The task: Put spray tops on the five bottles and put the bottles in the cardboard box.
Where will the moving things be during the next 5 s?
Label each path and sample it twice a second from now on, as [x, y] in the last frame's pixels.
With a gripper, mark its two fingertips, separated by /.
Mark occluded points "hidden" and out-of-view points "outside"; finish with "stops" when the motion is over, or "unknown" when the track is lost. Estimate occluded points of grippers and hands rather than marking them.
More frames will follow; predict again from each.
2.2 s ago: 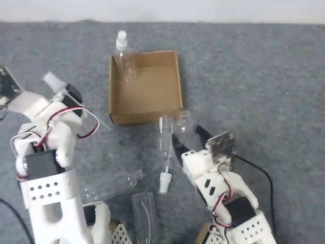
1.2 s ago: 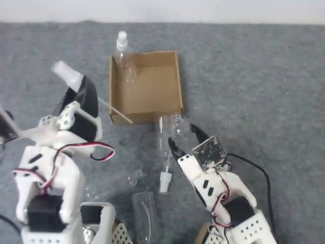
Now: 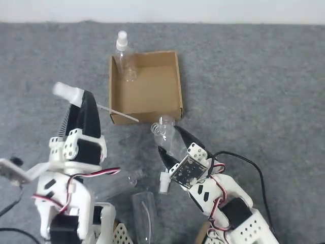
white spray top with dip tube: [77, 97] [86, 98] [97, 97] [108, 99] [133, 107] [141, 116] [150, 125] [153, 128] stops
left gripper: [76, 97]/[87, 90] [84, 98]/[96, 92] [96, 98]/[107, 92] [107, 99]/[118, 94] [129, 106]/[143, 104] [135, 114]/[152, 113] [141, 122]/[162, 122] [133, 120]/[156, 119] [114, 113]/[138, 109] [107, 113]/[131, 107] [113, 115]/[136, 109]

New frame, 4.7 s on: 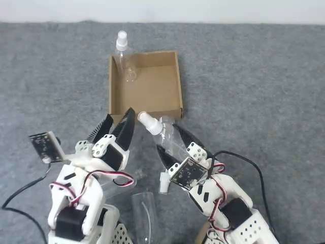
white spray top with dip tube: [153, 126] [154, 126] [156, 123] [155, 122] [157, 125] [164, 130] [170, 136] [170, 137] [170, 137] [175, 132] [180, 126]
clear plastic bottle: [169, 141] [169, 140] [169, 139] [167, 139] [166, 140] [168, 139] [169, 138] [168, 137] [168, 137] [171, 132] [176, 125]
left gripper: [109, 114]/[132, 107] [116, 115]/[139, 111] [111, 116]/[132, 109] [115, 116]/[136, 113] [128, 118]/[149, 120] [134, 121]/[155, 122] [138, 122]/[161, 123] [115, 116]/[138, 112] [82, 119]/[101, 108] [72, 122]/[91, 110] [68, 125]/[86, 112]
right gripper: [156, 145]/[173, 124] [157, 144]/[174, 124] [156, 142]/[174, 122] [153, 141]/[172, 122] [151, 142]/[171, 123] [153, 143]/[172, 123] [155, 145]/[173, 123] [155, 144]/[174, 125] [155, 143]/[174, 125] [158, 137]/[178, 119] [162, 129]/[183, 111]

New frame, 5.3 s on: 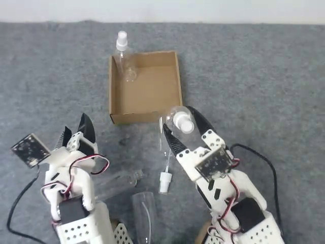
white spray top with dip tube: [183, 122] [167, 92] [148, 67] [133, 62] [121, 62] [119, 65] [116, 65] [115, 66] [116, 65] [118, 65] [119, 65]
clear plastic bottle: [179, 120] [165, 98] [149, 79] [136, 78] [127, 79] [126, 82] stops
right gripper: [164, 124]/[186, 106] [150, 101]/[174, 84] [136, 84]/[158, 70] [126, 84]/[146, 71] [118, 86]/[137, 73] [117, 88]/[135, 75] [111, 83]/[136, 70] [109, 82]/[136, 69] [111, 88]/[137, 72] [115, 92]/[138, 75] [119, 94]/[141, 79]

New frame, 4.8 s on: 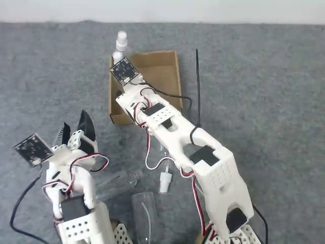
white spray top with dip tube: [166, 177] [166, 177] [166, 177] [166, 177] [166, 177] [166, 177] [166, 177] [166, 177] [167, 178] [173, 179] [181, 182]
right gripper: [117, 91]/[140, 77] [121, 97]/[143, 81] [124, 99]/[147, 84] [129, 102]/[152, 88] [141, 111]/[163, 98] [151, 120]/[173, 108] [153, 132]/[175, 120] [155, 137]/[178, 127] [156, 139]/[178, 131] [158, 141]/[176, 133] [159, 139]/[175, 133]

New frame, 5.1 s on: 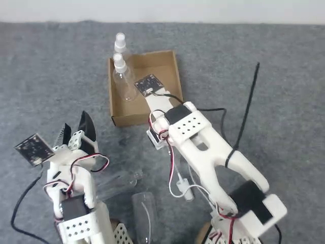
clear plastic bottle: [168, 137] [169, 135] [170, 133] [169, 132] [167, 130] [182, 110] [198, 108] [212, 123] [216, 134] [218, 144] [223, 155]
white spray top with dip tube: [182, 184] [184, 185] [184, 187] [178, 192] [174, 196] [167, 197] stops
right gripper: [159, 139]/[176, 132] [160, 136]/[177, 130] [161, 134]/[178, 128] [160, 131]/[178, 131] [159, 125]/[176, 131] [176, 103]/[189, 115] [193, 100]/[206, 114] [206, 115]/[219, 129] [210, 126]/[223, 140] [211, 134]/[226, 149] [212, 136]/[232, 157]

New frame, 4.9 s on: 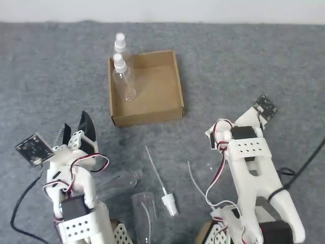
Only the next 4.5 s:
right gripper: [211, 136]/[232, 158] [213, 136]/[234, 156] [215, 141]/[235, 151] [217, 148]/[236, 145] [219, 155]/[236, 139] [212, 166]/[224, 144] [211, 170]/[219, 146] [211, 171]/[218, 148] [210, 168]/[222, 151] [209, 165]/[222, 153]

